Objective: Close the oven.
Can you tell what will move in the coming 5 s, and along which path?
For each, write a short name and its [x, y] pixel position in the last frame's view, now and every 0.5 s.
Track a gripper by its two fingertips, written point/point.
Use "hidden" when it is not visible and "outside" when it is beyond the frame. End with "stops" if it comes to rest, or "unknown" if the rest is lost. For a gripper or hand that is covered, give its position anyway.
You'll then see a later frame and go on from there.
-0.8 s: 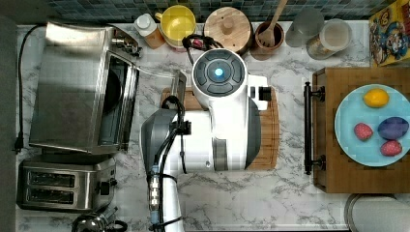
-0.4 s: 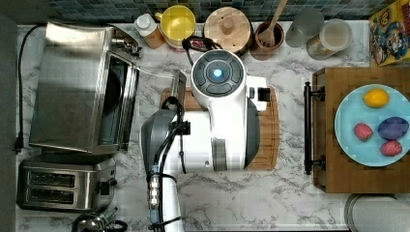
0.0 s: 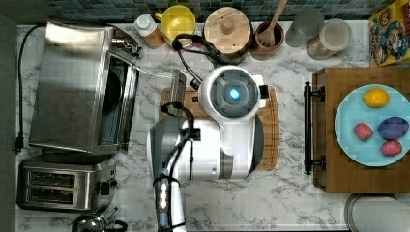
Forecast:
toaster oven glass door: [156, 112] [156, 112] [156, 112] [156, 112] [156, 112] [156, 112] [156, 112] [156, 112] [155, 111] [152, 110] [146, 107]
gripper: [215, 100]/[210, 95] [217, 112]/[212, 109] [220, 113]/[215, 111] [203, 114]/[199, 112] [197, 117]/[193, 116] [188, 122]/[185, 120] [184, 119]/[181, 118] [181, 117]/[178, 116] [181, 117]/[177, 116] [177, 116]/[172, 115] [162, 110]/[157, 109]

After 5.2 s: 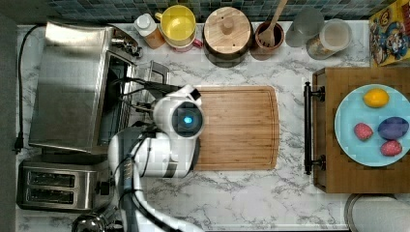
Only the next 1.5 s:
toaster oven glass door: [142, 106] [123, 103] [116, 103] [115, 103]
gripper: [156, 107]/[151, 107] [122, 109]/[116, 109] [98, 116]/[92, 117] [93, 115]/[87, 115]

